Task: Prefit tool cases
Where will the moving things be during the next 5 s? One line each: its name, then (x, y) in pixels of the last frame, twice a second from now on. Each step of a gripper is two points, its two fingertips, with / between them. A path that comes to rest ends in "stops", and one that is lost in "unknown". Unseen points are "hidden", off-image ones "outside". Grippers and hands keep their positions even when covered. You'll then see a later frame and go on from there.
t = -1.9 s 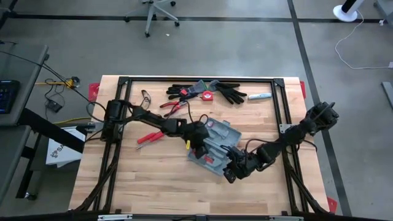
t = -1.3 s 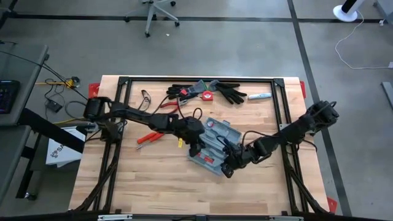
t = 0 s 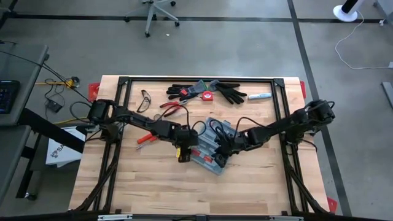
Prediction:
grey plastic tool case: (214, 145) (215, 146) (216, 147) (217, 147) (218, 147) (219, 147) (220, 148) (221, 150) (221, 148) (219, 145) (222, 143)
small red bit holder: (195, 152) (197, 155) (199, 158) (200, 159) (201, 159) (202, 160) (203, 160) (204, 159) (204, 155) (202, 152) (204, 150)
small red bit holder: (208, 159) hidden hidden hidden hidden (218, 163) (218, 163) (219, 164) (218, 162) (215, 159) (218, 158)
robot's left gripper: (192, 145)/(192, 152) (188, 154)/(189, 158) (198, 158)/(199, 162) (190, 156)/(192, 160) (193, 156)/(195, 159) (197, 161)/(198, 164) (193, 163)/(194, 166) (189, 164)/(191, 168) (187, 163)/(189, 167) (187, 163)/(188, 167) (191, 158)/(193, 161)
robot's right gripper: (213, 156)/(215, 152) (205, 156)/(206, 152) (204, 160)/(204, 155) (202, 160)/(202, 155) (202, 161)/(202, 155) (206, 162)/(206, 157) (206, 161)/(207, 159) (208, 161)/(208, 158) (204, 157)/(205, 154) (203, 154)/(203, 151) (205, 152)/(206, 149)

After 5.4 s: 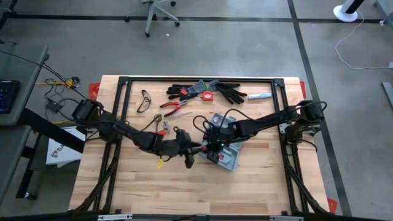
grey plastic tool case: (223, 142) (224, 145) (224, 145) (224, 145) (224, 145) (224, 145) (223, 145) (223, 145) (225, 147) (229, 149) (232, 150)
small red bit holder: (205, 149) (204, 147) (198, 145) (190, 143) (186, 142) stops
robot's left gripper: (201, 146)/(203, 150) (200, 157)/(200, 158) (186, 177)/(187, 177) (185, 177)/(185, 178) (185, 175)/(185, 176) (189, 168)/(189, 168) (191, 166)/(192, 166) (192, 165)/(192, 166) stops
robot's right gripper: (205, 151)/(205, 149) (203, 149)/(204, 146) (198, 146)/(198, 144) (187, 147)/(188, 145) (191, 148)/(192, 141) (216, 156)/(218, 149) (220, 160)/(221, 153) (220, 163)/(222, 156) (223, 166)/(223, 160) (228, 168)/(229, 162) (230, 166)/(230, 163)

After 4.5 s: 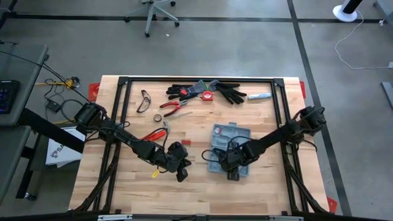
grey plastic tool case: (229, 149) (232, 150) (228, 148) (224, 147) (221, 145) stops
robot's left gripper: (191, 163)/(191, 164) (191, 163)/(191, 163) (202, 157)/(202, 157) (210, 150)/(210, 150) (204, 159)/(204, 159) (204, 159)/(204, 159) (204, 150)/(205, 154) (200, 157)/(202, 162) (196, 158)/(199, 163) (192, 161)/(193, 167) (191, 161)/(193, 166)
robot's right gripper: (228, 168)/(229, 162) (230, 166)/(230, 163) (225, 162)/(226, 159) (219, 153)/(220, 150) (214, 144)/(214, 144) (220, 150)/(220, 150) (218, 158)/(218, 158) (213, 154)/(213, 149) (214, 156)/(213, 150) (214, 159)/(212, 154) (214, 161)/(213, 156)

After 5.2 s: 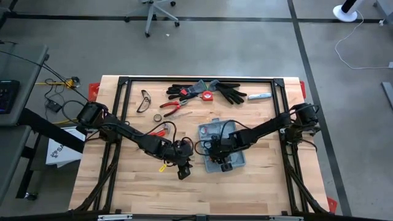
grey plastic tool case: (221, 145) (230, 138) (235, 136) stops
robot's left gripper: (190, 160)/(192, 166) (189, 160)/(191, 166) (189, 158)/(191, 164) (184, 159)/(186, 165) (182, 162)/(185, 167) (181, 161)/(184, 167) stops
robot's right gripper: (215, 161)/(213, 156) (215, 151)/(215, 150) (217, 134)/(217, 133) (204, 150)/(204, 149) (203, 129)/(203, 128) (201, 136)/(202, 131) (201, 142)/(201, 136) (202, 137)/(203, 132) (204, 142)/(204, 137) (206, 145)/(206, 139) (206, 145)/(206, 140)

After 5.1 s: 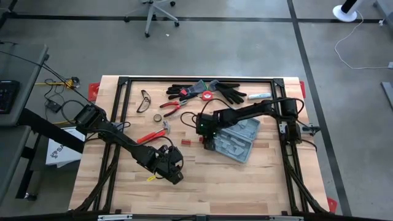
small red bit holder: (203, 139) (203, 139) (203, 139) (203, 139) (203, 139) (203, 139) (204, 139) (206, 139) (205, 137) (213, 136) (228, 142)
robot's left gripper: (179, 161)/(182, 167) (179, 161)/(182, 167) (179, 161)/(182, 167) (179, 161)/(182, 167) (179, 161)/(182, 167) (179, 161)/(182, 167) (179, 161)/(182, 167) (179, 161)/(182, 166) (178, 161)/(181, 166) (180, 157)/(183, 162) (205, 143)/(207, 148)
robot's right gripper: (206, 145)/(206, 139) (206, 143)/(207, 138) (207, 141)/(207, 136) (203, 144)/(203, 137) (206, 147)/(206, 140) (208, 146)/(207, 142) (207, 145)/(207, 142) (207, 141)/(208, 139) (205, 140)/(206, 137) (212, 135)/(212, 133) (230, 146)/(231, 143)

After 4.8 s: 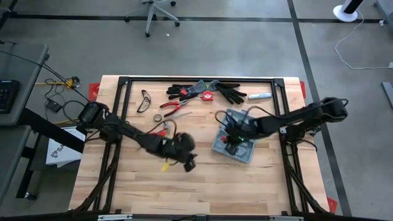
grey plastic tool case: (236, 136) (236, 136) (234, 136) (227, 142) (223, 146) stops
small red bit holder: (225, 139) (233, 145) (235, 148) (233, 150) (228, 152) (225, 156) (224, 155) (221, 161) stops
robot's left gripper: (195, 149)/(197, 154) (216, 137)/(217, 143) (219, 139)/(218, 145) (210, 153)/(210, 155) (212, 150)/(212, 150) (204, 158)/(204, 158) (206, 158)/(206, 158) (206, 157)/(206, 157) (206, 157)/(206, 157) (217, 160)/(217, 160) (218, 162)/(218, 162)
robot's right gripper: (225, 141)/(226, 139) (233, 148)/(234, 146) (236, 151)/(238, 149) (234, 151)/(235, 149) (226, 155)/(227, 152) (226, 159)/(227, 157) (223, 157)/(224, 155) (221, 163)/(222, 160) stops

